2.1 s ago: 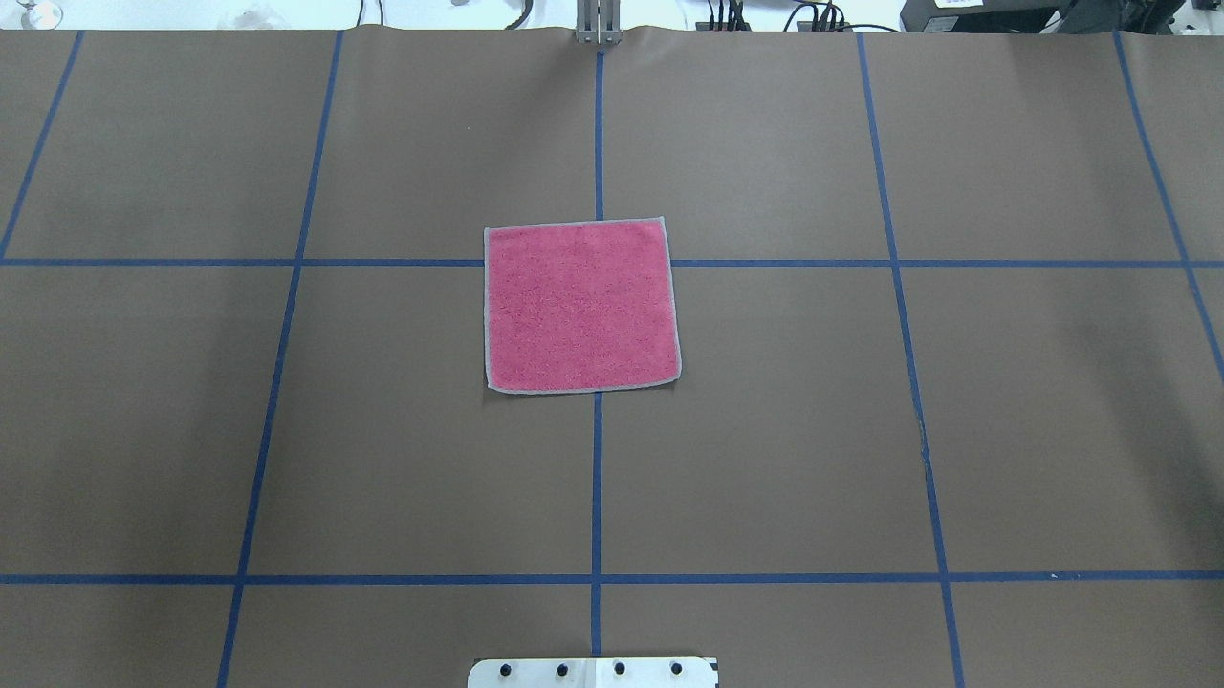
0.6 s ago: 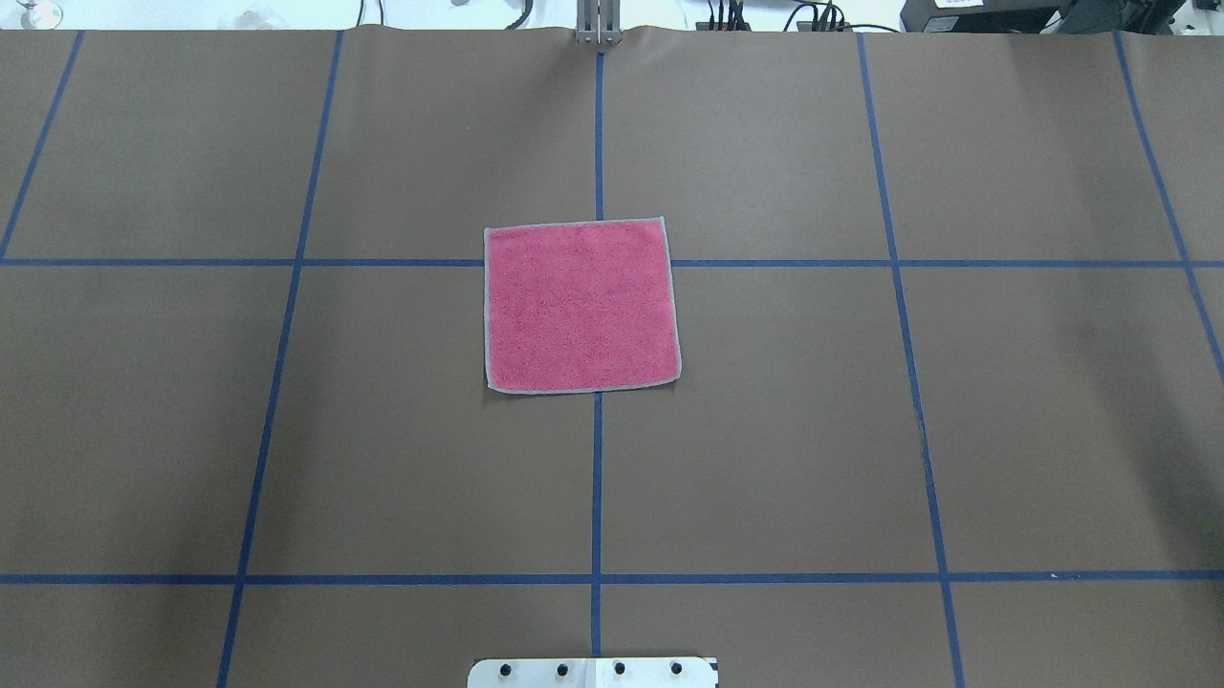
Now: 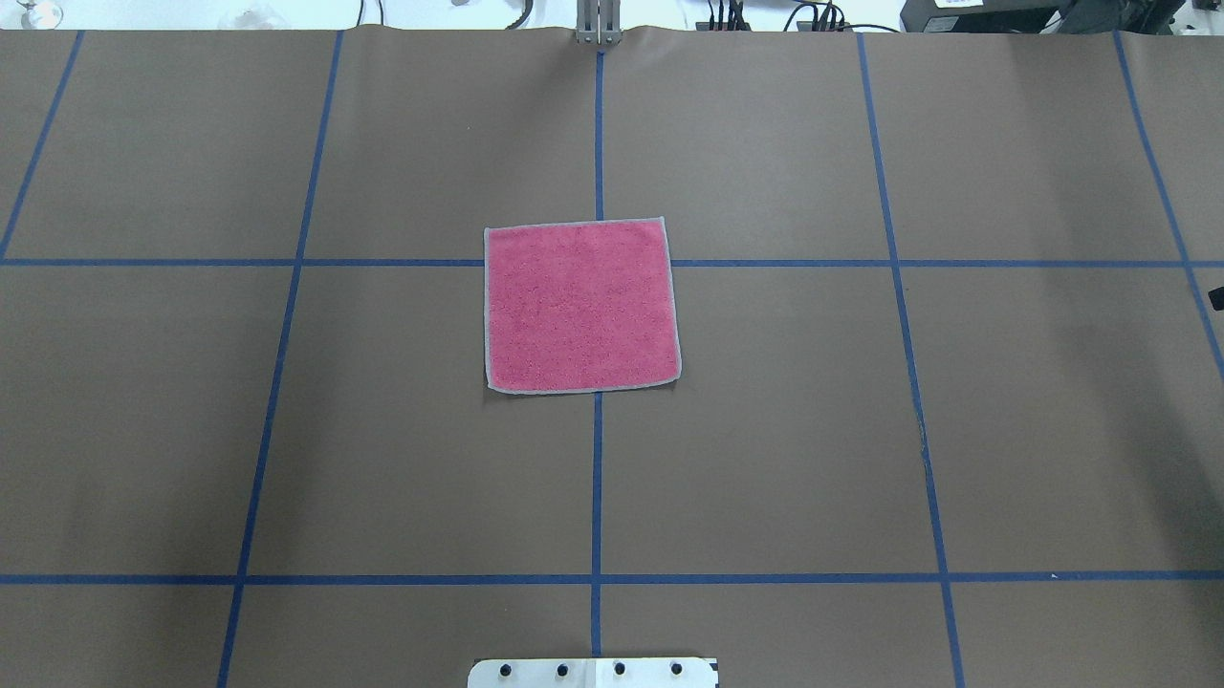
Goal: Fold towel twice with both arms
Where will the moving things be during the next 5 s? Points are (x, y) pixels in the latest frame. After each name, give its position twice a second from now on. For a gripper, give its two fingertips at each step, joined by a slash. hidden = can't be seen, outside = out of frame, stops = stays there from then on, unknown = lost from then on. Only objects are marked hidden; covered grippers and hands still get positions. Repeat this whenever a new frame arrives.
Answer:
robot's left gripper: outside outside outside outside/(16, 133) (208, 211)/(274, 189) (324, 292)/(388, 255) (386, 340)/(447, 296) (397, 347)/(456, 301) stops
robot's right gripper: (1218, 301)/outside (1184, 316)/outside (1169, 314)/outside (1089, 280)/(1148, 282) (901, 254)/(964, 270) (730, 292)/(794, 316) (677, 336)/(736, 371) (665, 354)/(712, 384) (662, 360)/(701, 386) (660, 364)/(695, 387) (661, 369)/(689, 389)

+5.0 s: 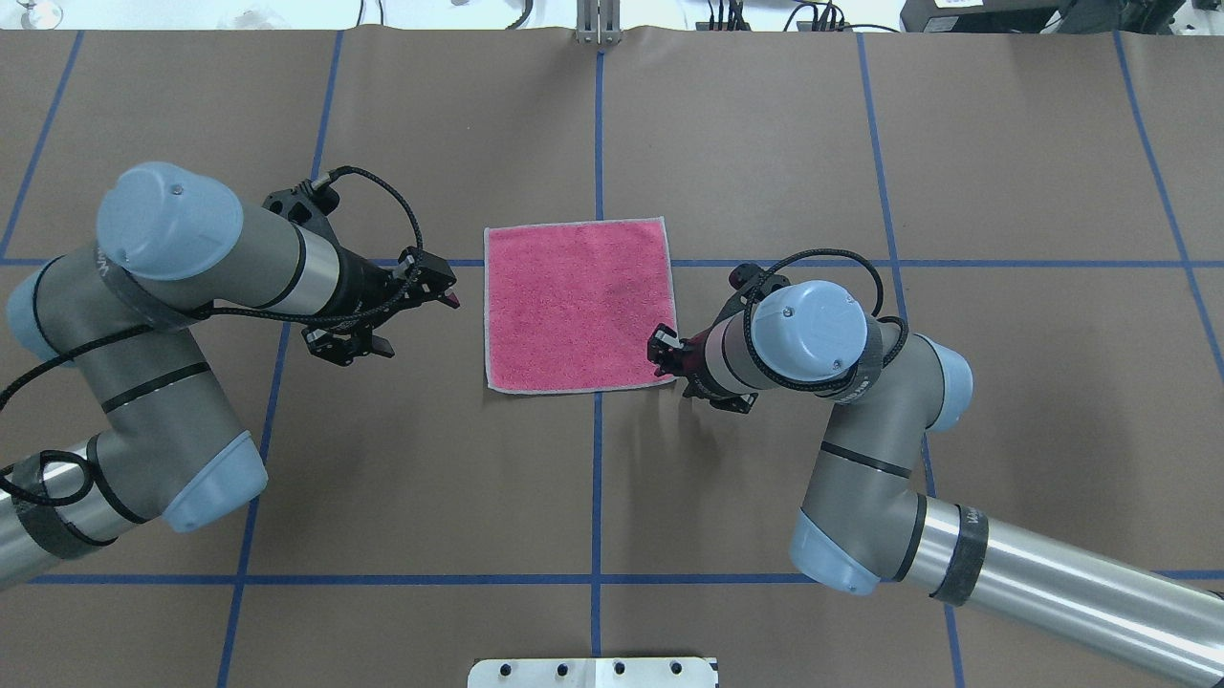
pink and grey towel: (581, 306) (581, 306) (581, 306) (581, 306) (587, 312) (595, 321) stops
robot's left gripper: (394, 349)/(453, 303) (393, 349)/(453, 304) (392, 349)/(452, 304) (391, 349)/(451, 304) (391, 350)/(451, 305) (416, 375)/(473, 333) (456, 416)/(511, 383) (466, 421)/(527, 384) (479, 419)/(519, 394) (488, 420)/(517, 401) (493, 422)/(519, 405)
robot's right gripper: (661, 369)/(688, 389) (666, 373)/(683, 386) (670, 372)/(685, 383) (673, 375)/(682, 381) (678, 379)/(679, 379) (689, 387)/(690, 388) (696, 396)/(697, 397) stops

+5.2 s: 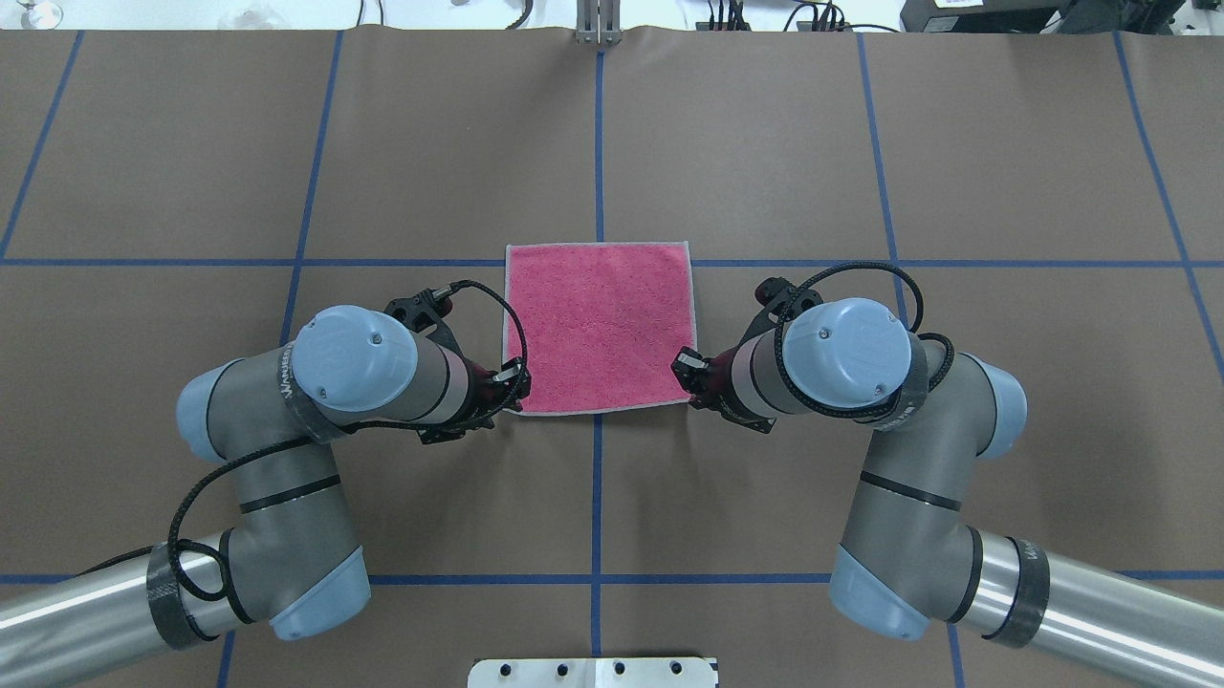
pink and grey towel: (600, 329) (600, 329) (600, 329) (600, 329) (600, 329) (605, 335) (614, 363) (615, 399) (614, 401) (614, 385) (614, 375)
robot's left gripper: (493, 422)/(519, 406) (498, 422)/(518, 410) (502, 421)/(518, 411) (504, 419)/(515, 412) (510, 415)/(510, 415) (515, 417)/(515, 417) (532, 449)/(533, 448) (523, 482)/(523, 481) (523, 479)/(524, 479) (519, 411)/(519, 411) (521, 357)/(521, 357)
robot's right gripper: (697, 399)/(698, 399) (698, 399)/(698, 399) (698, 400)/(698, 400) (698, 400)/(698, 400) (698, 399)/(698, 399) (700, 409)/(701, 409) (709, 439)/(709, 439) (715, 469)/(715, 469) (706, 471)/(706, 471) (700, 410)/(700, 410) (706, 375)/(706, 375)

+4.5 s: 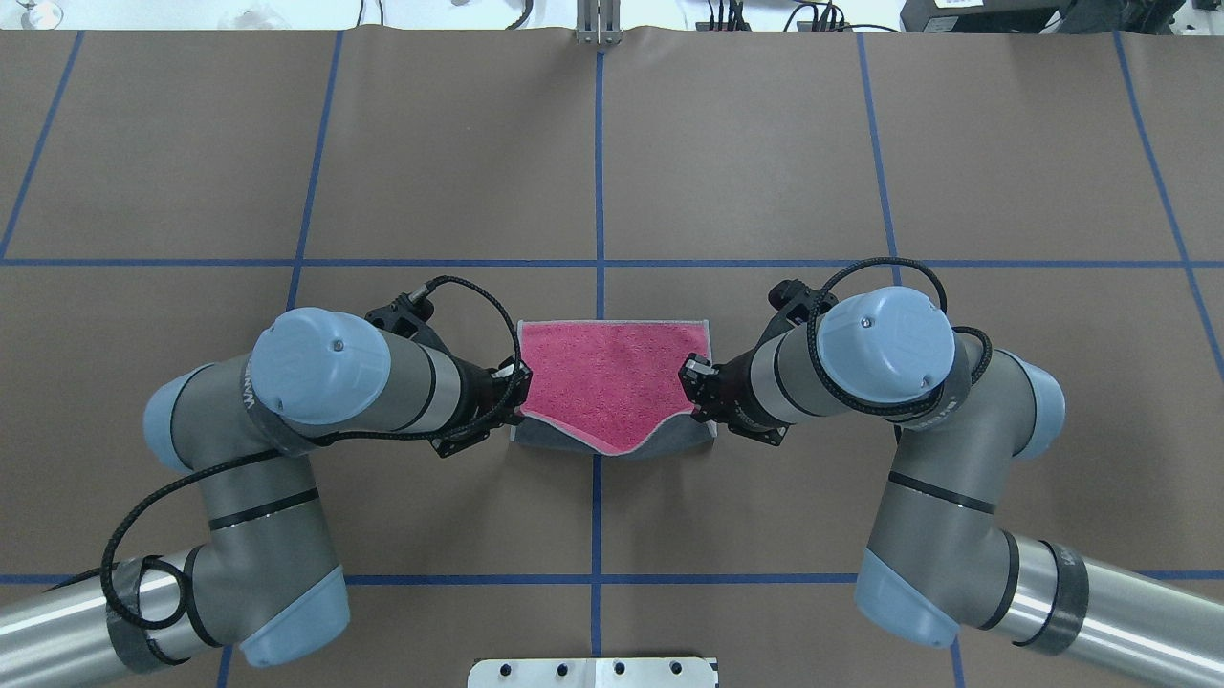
robot's left gripper: (518, 417)/(519, 416) (521, 360)/(521, 359) (522, 340)/(523, 339) (520, 333)/(520, 332) (519, 330)/(519, 329) (523, 328)/(523, 328) (522, 328)/(522, 328) (521, 328)/(521, 327) (515, 334)/(529, 319) (515, 328)/(536, 306) (515, 325)/(540, 298)
robot's right gripper: (699, 414)/(700, 414) (705, 376)/(705, 377) (705, 360)/(705, 360) (705, 349)/(706, 349) (705, 341)/(705, 342) (702, 336)/(702, 337) (703, 336)/(703, 336) (705, 333)/(705, 333) (697, 325)/(714, 338) (692, 319)/(714, 340) (689, 330)/(709, 361)

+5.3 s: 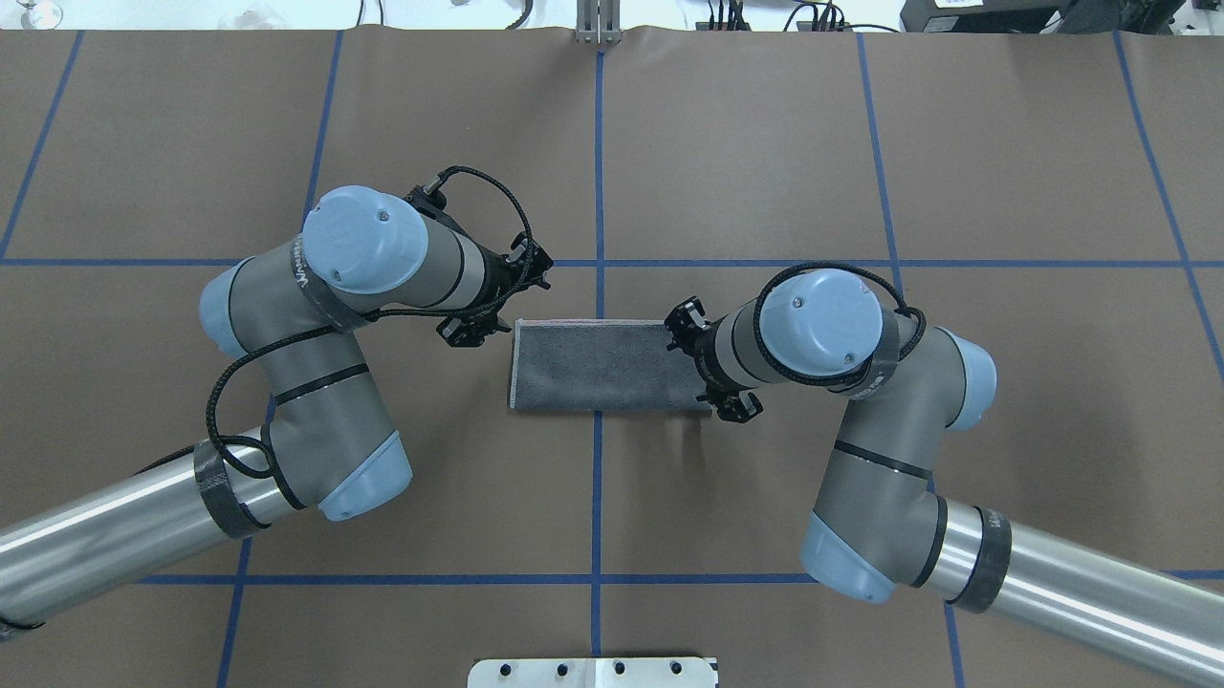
pink and grey towel: (612, 365) (612, 365) (612, 365) (612, 365) (615, 369) (622, 381) (630, 393) (636, 429) (642, 481) stops
robot's left gripper: (507, 324)/(543, 285) (506, 320)/(542, 280) (505, 322)/(541, 282) (506, 324)/(542, 284) (506, 325)/(542, 285) (507, 324)/(543, 284) (509, 321)/(546, 281) (516, 318)/(552, 277) (521, 323)/(558, 281) (538, 382)/(576, 345) (539, 437)/(570, 408)
robot's right gripper: (676, 349)/(702, 392) (680, 373)/(705, 415) (685, 376)/(709, 416) (693, 378)/(716, 417) (701, 388)/(717, 415) (707, 401)/(708, 402) (712, 418)/(712, 418) (695, 516)/(696, 517) (673, 543)/(694, 571) (688, 398)/(737, 462) (707, 321)/(755, 383)

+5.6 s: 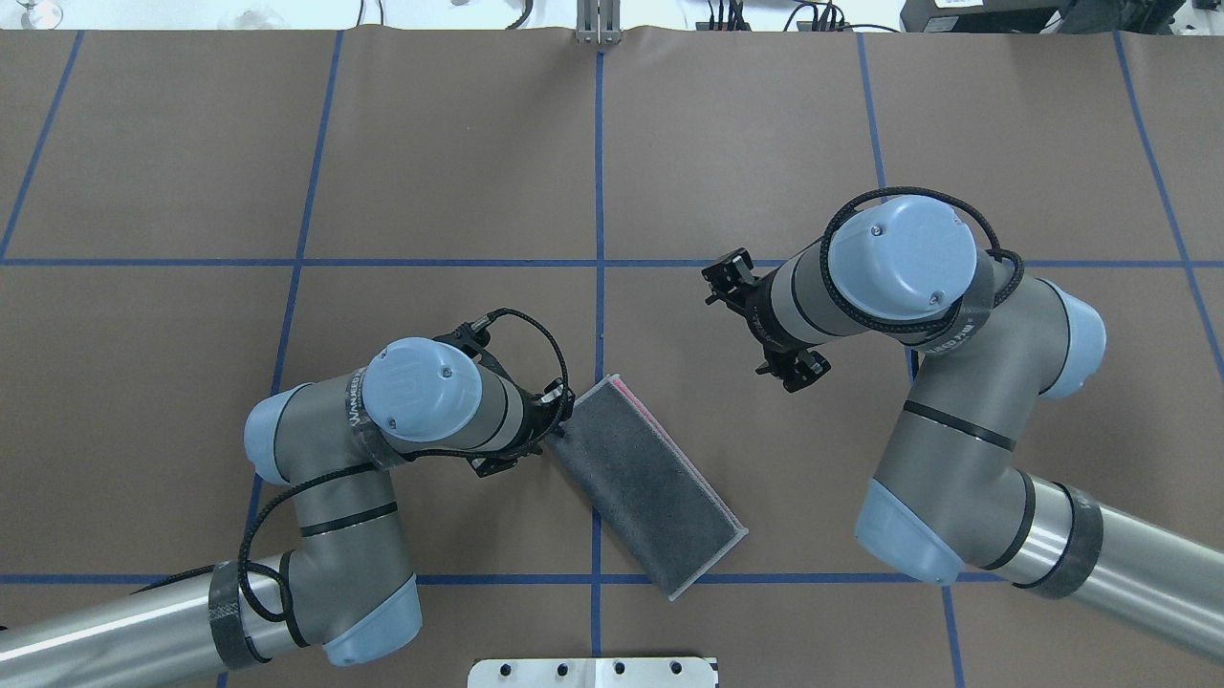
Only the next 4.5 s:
pink and grey towel: (643, 485) (643, 485) (639, 475) (616, 420) (604, 377) stops
robot's left gripper: (537, 449)/(562, 427) (556, 431)/(556, 431) (557, 412)/(557, 412) (566, 332)/(567, 331) (585, 271)/(587, 270) (553, 261)/(598, 228) (521, 357)/(571, 308) (519, 447)/(565, 404) (558, 476)/(586, 450) (563, 482)/(586, 462)
robot's right gripper: (715, 302)/(762, 365) (718, 300)/(765, 363) (724, 299)/(769, 361) (731, 292)/(777, 353) (732, 290)/(778, 352) (727, 285)/(774, 346) (755, 265)/(809, 318) (791, 273)/(848, 321) (803, 272)/(861, 320) (805, 271)/(862, 319)

